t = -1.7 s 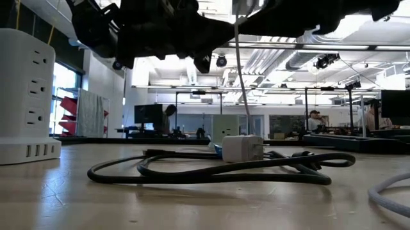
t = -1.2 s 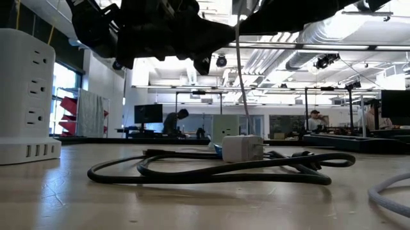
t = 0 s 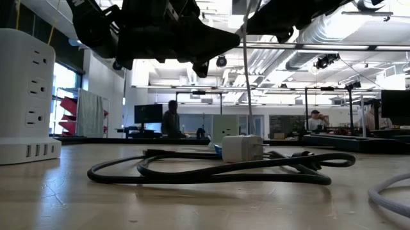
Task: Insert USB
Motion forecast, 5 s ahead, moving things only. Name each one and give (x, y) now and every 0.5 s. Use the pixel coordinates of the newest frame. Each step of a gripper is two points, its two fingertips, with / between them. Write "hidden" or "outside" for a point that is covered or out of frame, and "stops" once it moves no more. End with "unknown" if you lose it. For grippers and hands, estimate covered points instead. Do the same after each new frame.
thin white USB cable: (249, 96) (247, 96) (242, 99) (231, 106) (220, 113) (214, 117) stops
tall white outlet tower: (23, 99) (23, 99) (20, 98) (13, 97) (6, 95) (2, 95) stops
robot's left gripper: (240, 40)/(240, 40) (237, 64)/(236, 60) (177, 126)/(179, 128) (159, 94)/(164, 96) (160, 91)/(163, 95) (159, 87)/(162, 92) (158, 85)/(161, 90) (160, 83)/(163, 87) stops
robot's right gripper: (240, 31)/(240, 32) (240, 37)/(240, 37) (237, 68)/(237, 68) (228, 96)/(228, 96) (233, 105)/(233, 105) (231, 105)/(231, 105) (230, 107)/(230, 107) (231, 107)/(231, 107) stops

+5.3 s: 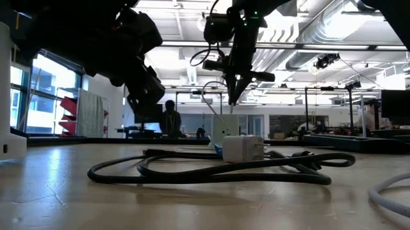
thin white USB cable: (216, 116) (213, 117) (209, 118) stops
white wall charger: (243, 149) (243, 149) (243, 149) (243, 149) (243, 149) (243, 149) (243, 149) (255, 111) (282, 79) (298, 69) (292, 66)
robot's left gripper: (161, 83)/(164, 87) (161, 83)/(164, 87) (162, 82)/(165, 86) (164, 84)/(167, 88) (169, 76)/(172, 80) (166, 62)/(169, 66) (164, 59)/(166, 63) (163, 58)/(166, 61) (191, 57)/(194, 58) (234, 70)/(236, 67) (248, 91)/(251, 89)
robot's right gripper: (232, 104)/(232, 104) (231, 108)/(231, 108) (230, 117)/(230, 117) (217, 85)/(227, 87) (221, 33)/(234, 44) (219, 108)/(239, 108) (228, 154)/(251, 143) (243, 142)/(250, 136) (301, 98)/(306, 98) (294, 62)/(291, 68) (277, 49)/(278, 57)

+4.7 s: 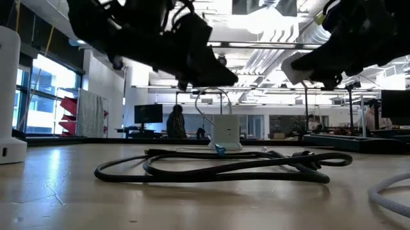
white wall charger: (298, 68) (289, 64) (279, 59) (274, 57) (275, 60) (276, 62) (280, 68) (285, 81) (293, 86) (313, 94) (343, 118)
robot's left gripper: (235, 83)/(238, 81) (268, 74)/(274, 73) (278, 65)/(292, 64) (272, 66)/(283, 65) (271, 66)/(282, 67) (272, 61)/(286, 63) (275, 60)/(289, 61) (284, 62)/(297, 61) (267, 60)/(279, 63) (217, 91)/(225, 97) (200, 92)/(207, 100)
robot's right gripper: (290, 68)/(288, 75) (273, 44)/(274, 52) (265, 46)/(267, 52) (270, 54)/(272, 60) (272, 61)/(275, 67) (272, 59)/(276, 65) (275, 67)/(280, 71) (275, 82)/(277, 85) (284, 101)/(284, 102) (312, 96)/(319, 99) (334, 120)/(343, 121)

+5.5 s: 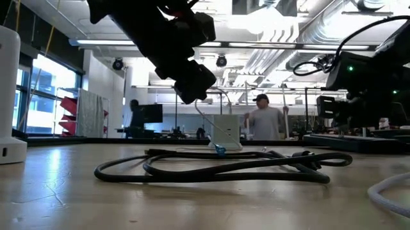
white wall charger: (347, 120) (341, 117) (343, 121) (345, 124) (345, 127) stops
robot's left gripper: (197, 86)/(204, 95) (197, 86)/(204, 95) (197, 86)/(204, 94) (198, 86)/(205, 94) (198, 86)/(205, 94) (198, 86)/(206, 94) (198, 86)/(206, 94) (198, 86)/(206, 94) (198, 83)/(205, 91) (197, 82)/(204, 91) (208, 74)/(216, 83)
robot's right gripper: (336, 126)/(345, 127) (332, 120)/(341, 121) (335, 124)/(344, 124) (335, 130)/(344, 130) (337, 137)/(347, 137) (329, 141)/(354, 139) (334, 131)/(359, 126) (328, 124)/(342, 118) (288, 92)/(287, 98) outside outside

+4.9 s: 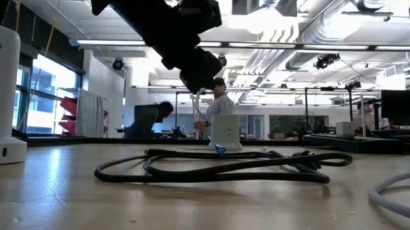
gray braided USB cable: (388, 194) (388, 194) (387, 189) (381, 165) (376, 151) (372, 152) (371, 149) (369, 145) (369, 144) (369, 144) (373, 137)
robot's left gripper: (206, 76)/(213, 85) (220, 68)/(228, 75) (223, 67)/(232, 73) (254, 70)/(263, 72) (309, 92)/(316, 86) (326, 95)/(336, 86) (327, 95)/(328, 94) stops
robot's right gripper: outside outside outside outside (339, 87)/(339, 87) (304, 85)/(304, 85) (293, 80)/(294, 82) (299, 58)/(302, 70) (341, 77)/(344, 88) (311, 72)/(314, 79) (311, 81)/(311, 82)

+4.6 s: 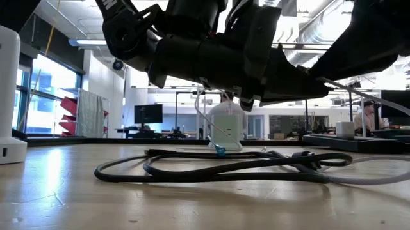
gray braided USB cable: (369, 144) (374, 135) (375, 140) (373, 153) (372, 166) (378, 147) (373, 115) (366, 108) (368, 112) (373, 105) (363, 114)
robot's left gripper: (327, 92)/(327, 92) (326, 93)/(326, 93) (306, 115)/(312, 113) (302, 115)/(310, 112) (298, 121)/(306, 120) (296, 123)/(304, 122) (289, 122)/(298, 122) (289, 122)/(299, 122) (291, 124)/(299, 125) (289, 95)/(298, 99) (296, 82)/(306, 88)
robot's right gripper: (309, 77)/(312, 83) (311, 81)/(311, 81) (342, 80)/(342, 80) (346, 110)/(346, 110) (358, 160)/(362, 159) (345, 161)/(346, 161) (334, 62)/(334, 62) (358, 74)/(358, 74) (362, 95)/(362, 95) (332, 83)/(332, 83) (321, 87)/(321, 87)

